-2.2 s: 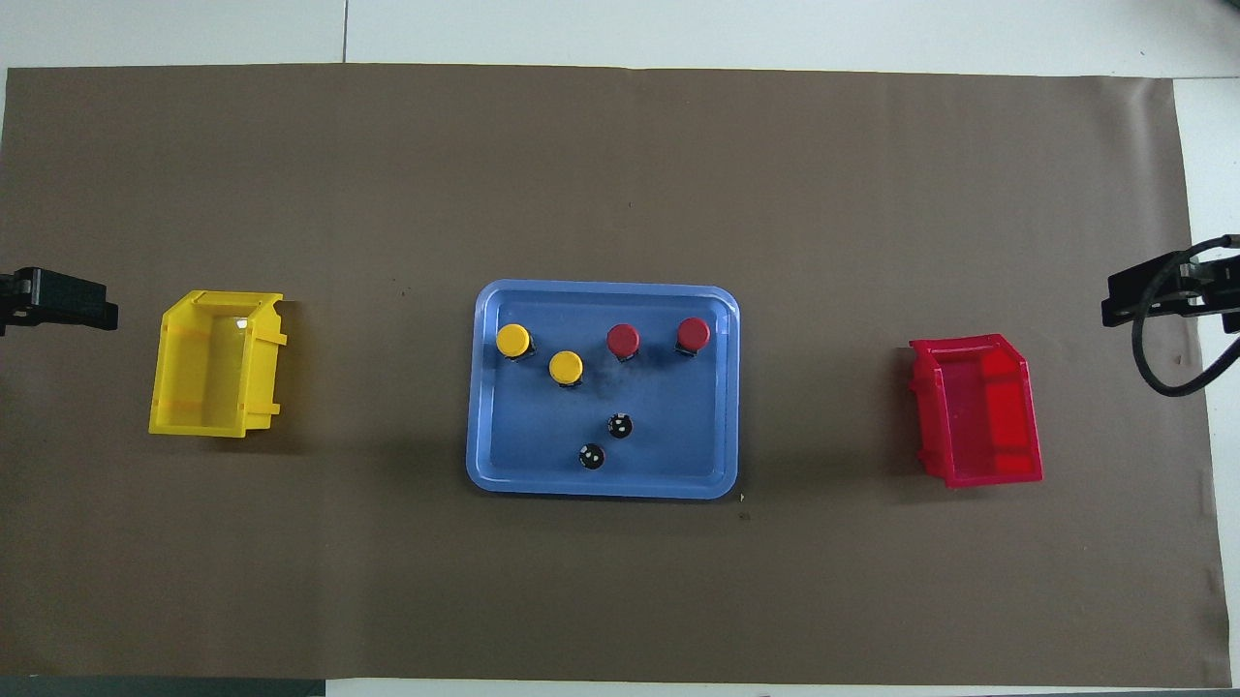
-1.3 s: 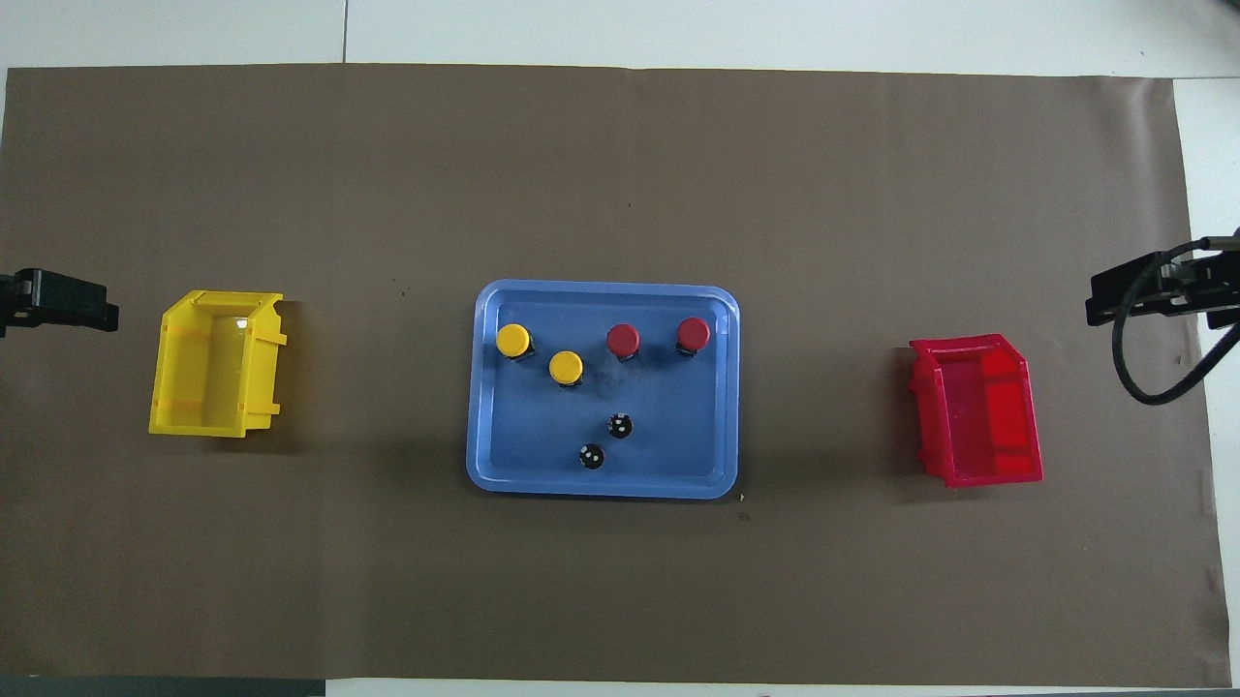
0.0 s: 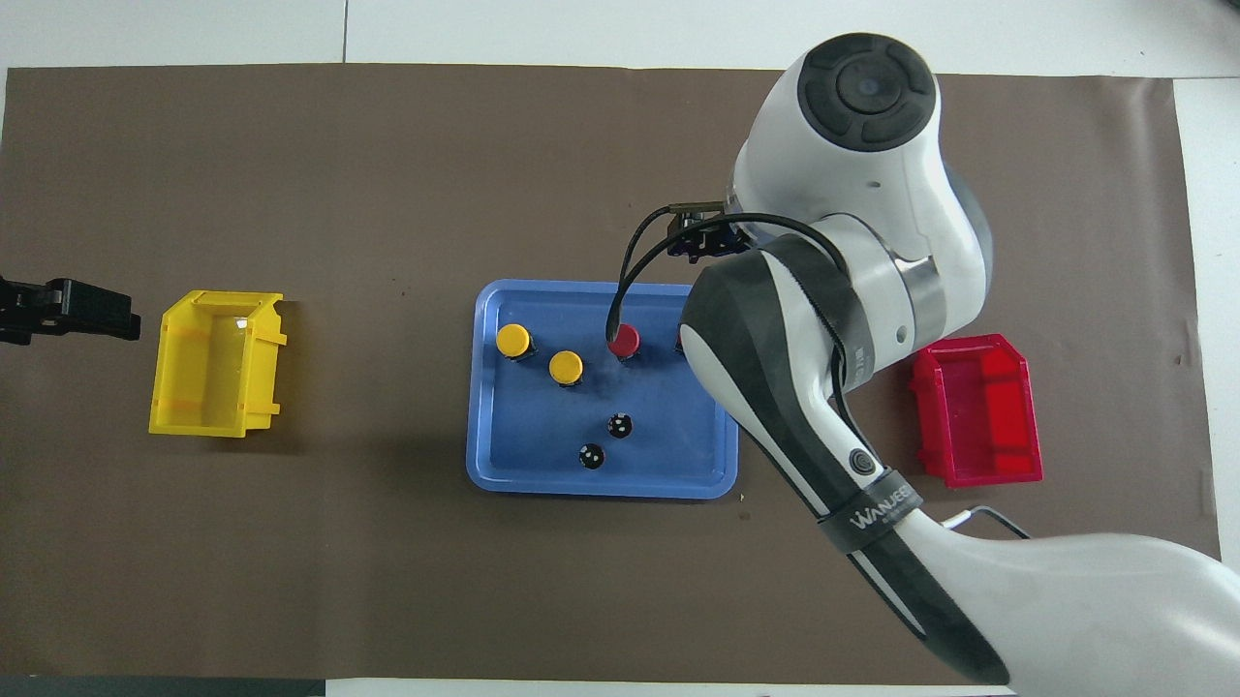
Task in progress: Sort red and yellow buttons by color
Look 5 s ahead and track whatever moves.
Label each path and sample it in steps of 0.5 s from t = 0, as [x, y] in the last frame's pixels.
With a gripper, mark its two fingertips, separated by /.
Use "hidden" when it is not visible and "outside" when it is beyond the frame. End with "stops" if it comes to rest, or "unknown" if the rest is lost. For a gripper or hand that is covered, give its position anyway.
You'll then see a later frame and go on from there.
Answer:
red button: hidden [692, 335] [692, 335] [692, 335] [714, 320] [845, 312] [966, 351] [990, 391] [985, 412] [981, 424] [979, 436]
yellow button: [513, 341] [513, 341] [513, 341] [513, 341] [513, 341] [513, 341] [513, 341] [513, 341] [471, 334] [367, 324] [203, 316]
robot's left gripper: [126, 325]/[23, 331] [188, 325]/[90, 331] [276, 314]/[184, 328] [348, 304]/[261, 324] [470, 302]/[393, 323] [513, 307]/[447, 329] [534, 323]/[475, 343] [525, 329]/[495, 340] [514, 323]/[483, 335] [375, 298]/[340, 308] [209, 301]/[171, 307]
robot's right gripper: [777, 255]/[694, 254] [726, 305]/[658, 305] [721, 319]/[660, 318] [711, 328]/[664, 326] [707, 326]/[676, 325] [870, 294]/[834, 297] [1017, 357]/[986, 366] [1006, 385]/[978, 397] [995, 404]/[969, 416] [987, 415]/[961, 427] [985, 427]/[959, 439]

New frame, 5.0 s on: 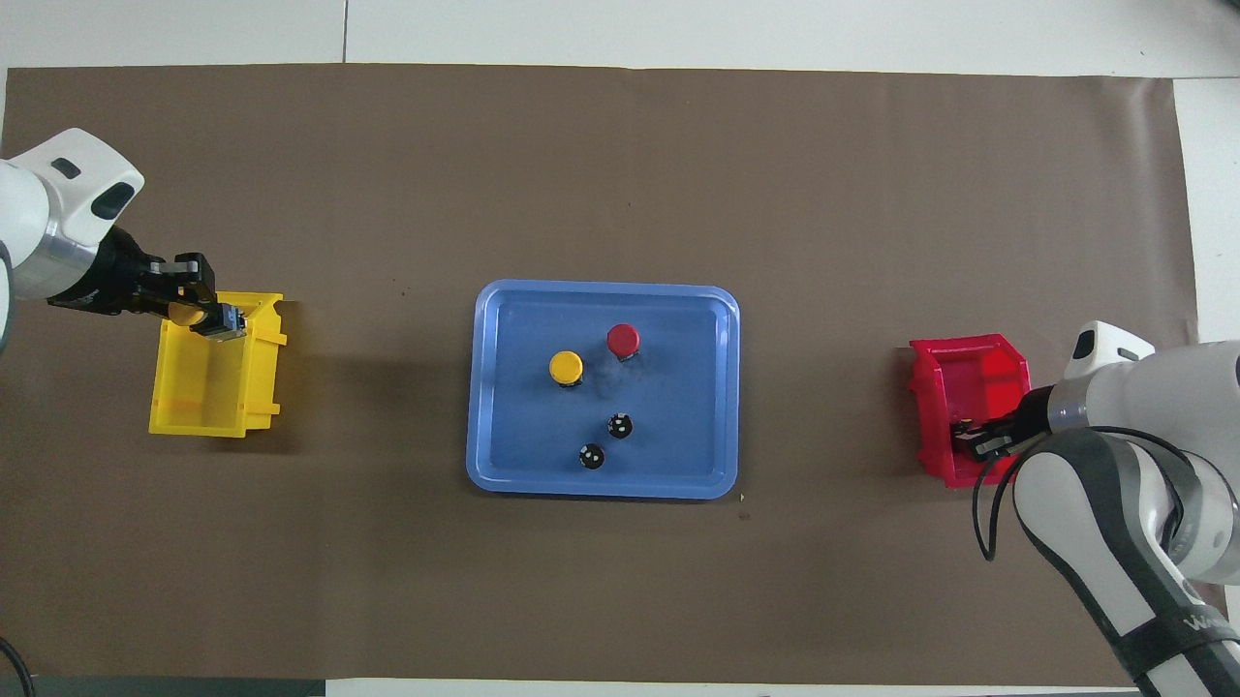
yellow button: [201, 316] [203, 340] [204, 365] [205, 380] [205, 388] [205, 391] [205, 391] [205, 391] hidden hidden hidden
robot's left gripper: [208, 301]/[170, 307] [187, 343]/[152, 343] [210, 355]/[177, 354] [206, 368]/[173, 367] [211, 380]/[180, 378] [214, 379]/[175, 377] [214, 373]/[166, 370] [187, 359]/[121, 356] [307, 347]/[226, 353] [453, 342]/[372, 359] [502, 333]/[424, 352]
robot's right gripper: [985, 427]/[959, 439] [985, 428]/[958, 441] [1001, 416]/[961, 435] [1005, 386]/[961, 403] [826, 319]/[769, 320] [701, 302]/[638, 304] [657, 306]/[599, 313] [653, 313]/[597, 320] [651, 323]/[603, 329] [637, 327]/[605, 332] [660, 309]/[628, 312]

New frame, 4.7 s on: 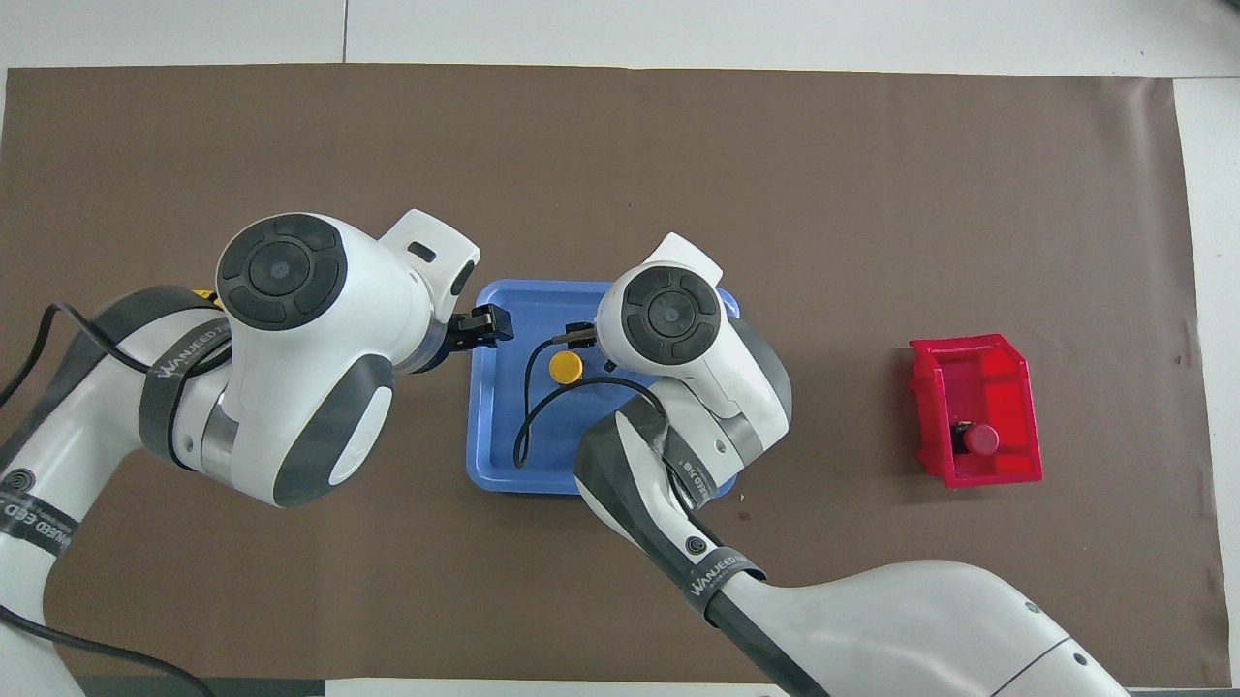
red button: hidden [787, 304] [925, 308] [981, 328] [988, 352] [987, 369] [980, 380] stops
yellow button: [566, 368] [566, 368] [566, 368] [566, 368] [566, 368] [512, 342] [307, 291] [180, 287] [187, 309] [196, 324] [208, 332]
robot's left gripper: [487, 335]/[408, 353] [519, 332]/[441, 352] [589, 353]/[517, 369] [589, 353]/[528, 368] [577, 357]/[547, 367] [525, 321]/[494, 333] [307, 270]/[271, 281] [164, 268]/[127, 273] [183, 287]/[148, 290] [197, 313]/[164, 317] [212, 320]/[180, 323]
robot's right gripper: [637, 325]/[607, 330] [727, 291]/[692, 294] [956, 287]/[921, 292] [1003, 307]/[970, 313] [1002, 341]/[970, 346] [1006, 350]/[974, 355] [989, 366]/[959, 371] [987, 370]/[957, 375] [996, 369]/[955, 378] [1025, 340]/[981, 350] [1085, 330]/[1007, 345]

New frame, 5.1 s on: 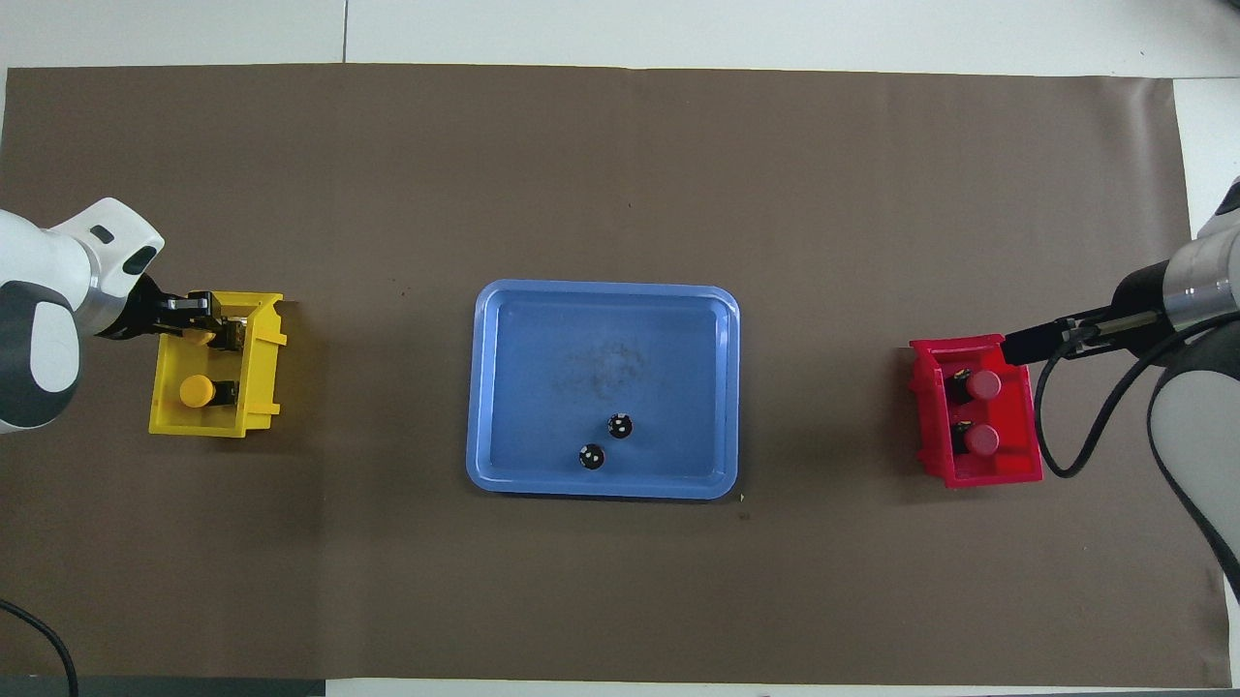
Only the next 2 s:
robot's left gripper: [213, 321]/[182, 325] [219, 318]/[177, 323] [201, 317]/[156, 322] [178, 304]/[96, 313] [133, 300]/[40, 309]
robot's right gripper: [1103, 337]/[1016, 354] [1221, 334]/[1113, 340] outside/[1162, 307] stops

